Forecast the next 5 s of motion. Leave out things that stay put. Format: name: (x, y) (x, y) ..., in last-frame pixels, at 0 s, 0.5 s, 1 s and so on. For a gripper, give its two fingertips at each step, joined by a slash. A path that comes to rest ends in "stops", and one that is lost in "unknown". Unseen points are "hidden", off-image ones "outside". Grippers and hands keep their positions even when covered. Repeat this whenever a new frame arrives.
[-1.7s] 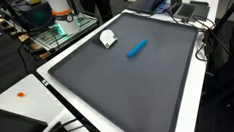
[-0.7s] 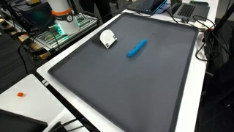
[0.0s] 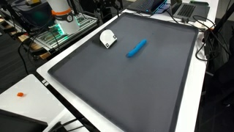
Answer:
white dough scraper: (108, 39) (108, 39) (108, 39) (108, 39) (109, 38) (109, 38) (110, 38) (112, 34) (115, 31) (120, 27) (133, 22)
gripper: (103, 18)/(118, 17) (99, 21)/(113, 22) (101, 26)/(115, 27) (103, 31)/(115, 32) (103, 34)/(116, 34) (105, 36)/(116, 37) (109, 38)/(112, 38) (111, 38)/(111, 38) (112, 37)/(113, 37) (121, 25)/(122, 25) (136, 17)/(136, 16)

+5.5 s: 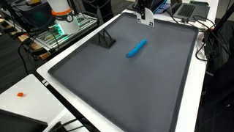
white dough scraper: (146, 17) (147, 21) (147, 24) (146, 26) (146, 30) (146, 33) (146, 35) (147, 36) (146, 38) (145, 38) (143, 37)
gripper: (143, 19)/(144, 19) (146, 23)/(146, 23) (146, 24)/(146, 24) (144, 27)/(144, 27) (143, 32)/(143, 32) (144, 35)/(144, 35) (144, 37)/(145, 36) (145, 38)/(145, 37) (145, 39)/(145, 39) (144, 40)/(144, 39) (141, 39)/(141, 39)

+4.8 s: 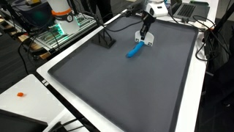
white dough scraper: (144, 38) (142, 36) (140, 34) (139, 32) (140, 31) (141, 31) (141, 34) (140, 37) (139, 39) stops
gripper: (143, 40)/(143, 39) (140, 38)/(140, 38) (138, 36)/(138, 35) (136, 33)/(137, 33) (139, 31)/(139, 30) (139, 32)/(140, 32) (139, 36)/(139, 35) (138, 38)/(138, 38) (137, 40)/(138, 40) (137, 41)/(137, 41) (137, 42)/(137, 41)

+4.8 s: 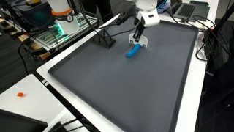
white dough scraper: (139, 40) (139, 40) (138, 40) (137, 38) (136, 37) (137, 35) (138, 35) (138, 38) (138, 41) (137, 42) (136, 43)
gripper: (137, 42)/(137, 41) (137, 42)/(137, 41) (136, 41)/(137, 41) (135, 39)/(135, 39) (133, 38)/(134, 38) (135, 35)/(136, 35) (136, 36)/(136, 36) (136, 39)/(136, 38) (136, 42)/(136, 42) (135, 43)/(135, 43) (134, 44)/(134, 44)

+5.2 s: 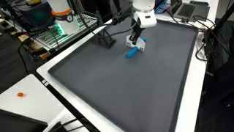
white dough scraper: (136, 43) (136, 43) (135, 43) (133, 41) (131, 39) (132, 38) (133, 38) (134, 37) (134, 41) (135, 45) (135, 46)
gripper: (134, 44)/(134, 44) (134, 44)/(134, 44) (133, 43)/(134, 43) (131, 42)/(132, 42) (129, 40)/(129, 40) (127, 39)/(128, 38) (130, 36)/(130, 36) (132, 39)/(132, 38) (133, 43)/(134, 43) (134, 47)/(134, 46) (133, 48)/(134, 47)

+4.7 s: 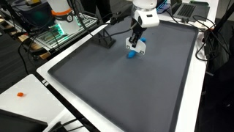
white dough scraper: (136, 46) (135, 47) (134, 48) (134, 47) (135, 47) (134, 45) (134, 40) (129, 35) (122, 30) (115, 30) (108, 31)
gripper: (134, 47)/(134, 47) (133, 48)/(133, 48) (132, 49)/(133, 49) (132, 49)/(133, 48) (133, 47)/(133, 47) (132, 46)/(132, 46) (133, 40)/(133, 40) (128, 33)/(128, 33) (122, 28)/(122, 27) (114, 28)/(115, 27) (109, 29)/(110, 29)

